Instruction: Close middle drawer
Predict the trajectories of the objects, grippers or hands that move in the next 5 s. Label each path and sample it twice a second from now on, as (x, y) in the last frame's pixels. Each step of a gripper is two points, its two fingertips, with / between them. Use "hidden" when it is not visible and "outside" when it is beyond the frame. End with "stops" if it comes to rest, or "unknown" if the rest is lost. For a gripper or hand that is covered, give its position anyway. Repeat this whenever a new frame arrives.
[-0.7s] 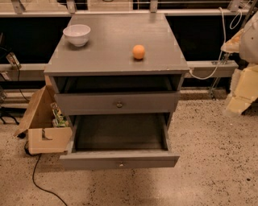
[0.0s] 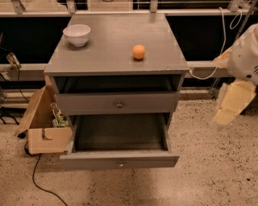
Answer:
robot gripper: (211, 123)/(218, 127) (184, 141)/(190, 145) (175, 147)/(181, 151) (170, 150)/(175, 154) (156, 158)/(161, 162) (146, 165)/(151, 169) (143, 168)/(148, 172) stops

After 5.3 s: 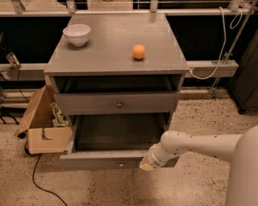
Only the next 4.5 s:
gray drawer with metal knob: (120, 140) (120, 137) (120, 137) (120, 133) (120, 130) (120, 128) (120, 126) (120, 124) (120, 122) (120, 119)
robot gripper: (140, 166)/(144, 169) (139, 164)/(143, 167) (139, 162)/(144, 165) (142, 157)/(146, 160) (143, 152)/(147, 155) (144, 147)/(147, 150) (145, 143)/(147, 147) (145, 140)/(147, 144) (144, 138)/(146, 141) (145, 133)/(146, 137)

